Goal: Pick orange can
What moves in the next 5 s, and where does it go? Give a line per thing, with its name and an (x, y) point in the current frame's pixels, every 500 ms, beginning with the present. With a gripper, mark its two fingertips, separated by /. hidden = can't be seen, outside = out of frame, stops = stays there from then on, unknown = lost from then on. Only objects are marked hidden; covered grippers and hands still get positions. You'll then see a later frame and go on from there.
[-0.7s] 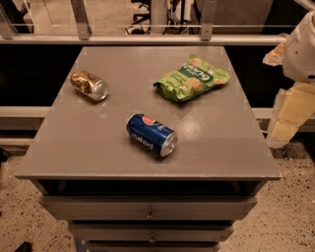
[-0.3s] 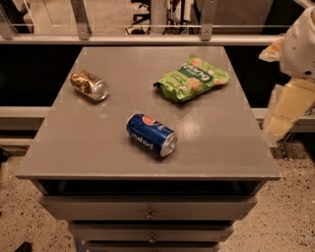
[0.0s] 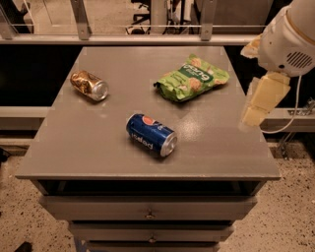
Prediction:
orange can: (90, 86) (90, 86) (90, 86) (90, 86) (90, 86) (90, 86) (90, 86) (89, 86) (89, 86) (89, 87) (94, 80)
robot gripper: (245, 128)/(242, 53) (196, 111)/(203, 48) (165, 102)/(177, 45) (144, 97)/(157, 45) (124, 94)/(138, 47) (107, 91)/(125, 50) (91, 88)/(112, 53) (79, 89)/(103, 57) (76, 94)/(105, 64) (76, 98)/(104, 70) (89, 92)/(99, 73)

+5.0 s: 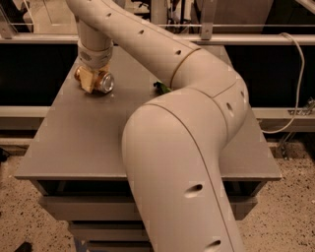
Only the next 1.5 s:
orange can: (94, 80) (94, 72) (94, 60) (100, 49)
robot gripper: (89, 92)/(99, 73) (89, 85)/(99, 66) (89, 74)/(98, 55) (94, 61)/(102, 44)

